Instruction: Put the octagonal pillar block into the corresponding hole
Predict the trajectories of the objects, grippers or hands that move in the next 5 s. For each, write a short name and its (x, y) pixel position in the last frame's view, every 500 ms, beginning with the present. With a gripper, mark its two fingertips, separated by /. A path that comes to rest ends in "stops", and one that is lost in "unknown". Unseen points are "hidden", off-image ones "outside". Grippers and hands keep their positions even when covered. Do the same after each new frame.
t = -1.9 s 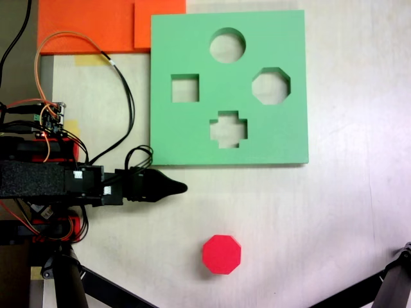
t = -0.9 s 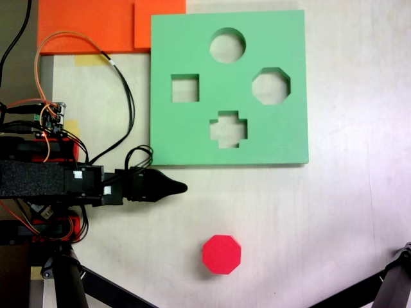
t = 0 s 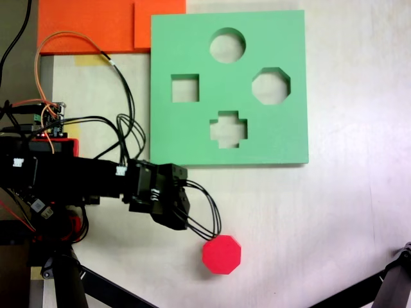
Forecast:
red octagonal block: (222, 255) (222, 255) (222, 255) (222, 255) (222, 255) (223, 243) (225, 199) (228, 156) (234, 117) (258, 96) (276, 78)
black robot gripper: (180, 187)/(182, 227) (195, 215)/(192, 268) (214, 227)/(208, 287) (220, 234)/(214, 292) (222, 238)/(219, 280) (224, 225)/(219, 264) (224, 182)/(220, 220) (225, 139)/(220, 177) (232, 100)/(226, 138) (259, 77)/(254, 119) (276, 58)/(273, 101)

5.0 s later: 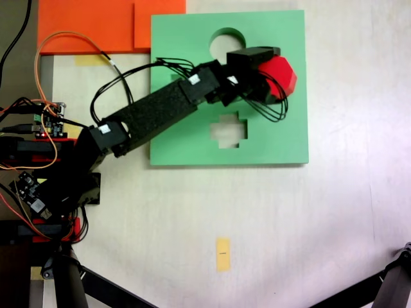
red octagonal block: (276, 78) (270, 80) (267, 82) (271, 80) (274, 78) (272, 79) (269, 80) (270, 80) (271, 80) stops
black robot gripper: (276, 58)/(273, 101) (266, 62)/(262, 103) (260, 64)/(256, 104) (268, 62)/(266, 102) (272, 60)/(272, 101) (265, 61)/(267, 101) (261, 62)/(263, 102) (262, 62)/(264, 102) (263, 62)/(263, 107) (258, 67)/(257, 130) (227, 86)/(242, 142)

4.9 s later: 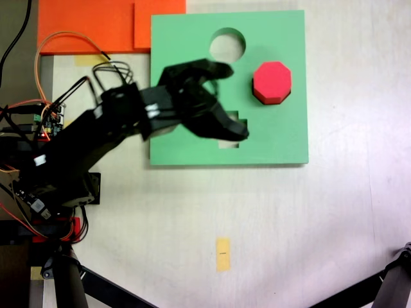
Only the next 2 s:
black robot gripper: (231, 71)/(247, 135) (214, 144)/(222, 172) (199, 200)/(201, 200) (191, 191)/(192, 191) (186, 185)/(187, 185)

